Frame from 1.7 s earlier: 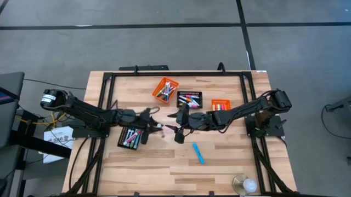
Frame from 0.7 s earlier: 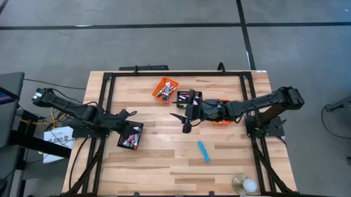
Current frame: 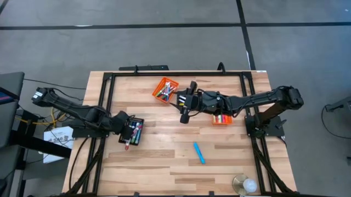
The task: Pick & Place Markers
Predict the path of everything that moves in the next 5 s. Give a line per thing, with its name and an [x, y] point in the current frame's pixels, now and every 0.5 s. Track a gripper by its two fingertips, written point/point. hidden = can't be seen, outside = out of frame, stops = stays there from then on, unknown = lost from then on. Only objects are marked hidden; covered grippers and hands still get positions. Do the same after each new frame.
white marker with pink cap: [130, 141] [131, 136] [133, 133] stops
blue highlighter: [199, 153] [200, 152] [201, 152] [201, 152] [202, 152] [200, 153] [201, 152] [192, 140] [183, 128] [188, 115] [210, 103]
robot's left gripper: [131, 132]/[133, 133] [131, 132]/[134, 133] [135, 130]/[136, 131] [147, 122]/[148, 125] [153, 120]/[153, 124] [156, 109]/[157, 113] [156, 107]/[157, 111] [156, 107]/[157, 111] [157, 112]/[158, 116] [158, 113]/[158, 116] [156, 114]/[156, 118]
robot's right gripper: [170, 103]/[172, 93] [170, 108]/[172, 99] [171, 117]/[172, 107] [172, 118]/[174, 109] [175, 122]/[177, 114] [186, 142]/[189, 134] [200, 157]/[204, 151] [201, 154]/[206, 149] [184, 139]/[185, 137] [185, 110]/[186, 108] [214, 107]/[216, 106]

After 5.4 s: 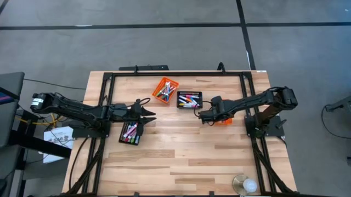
robot's left gripper: [156, 114]/[156, 118] [156, 114]/[156, 118] [156, 114]/[156, 118] [140, 106]/[140, 109] [132, 101]/[133, 104] [136, 101]/[137, 104] stops
robot's right gripper: [218, 110]/[221, 109] [216, 110]/[222, 108] [205, 113]/[209, 107] [202, 115]/[206, 109] [214, 112]/[217, 106] [224, 110]/[225, 104] [221, 109]/[223, 103] [220, 111]/[221, 106] stops

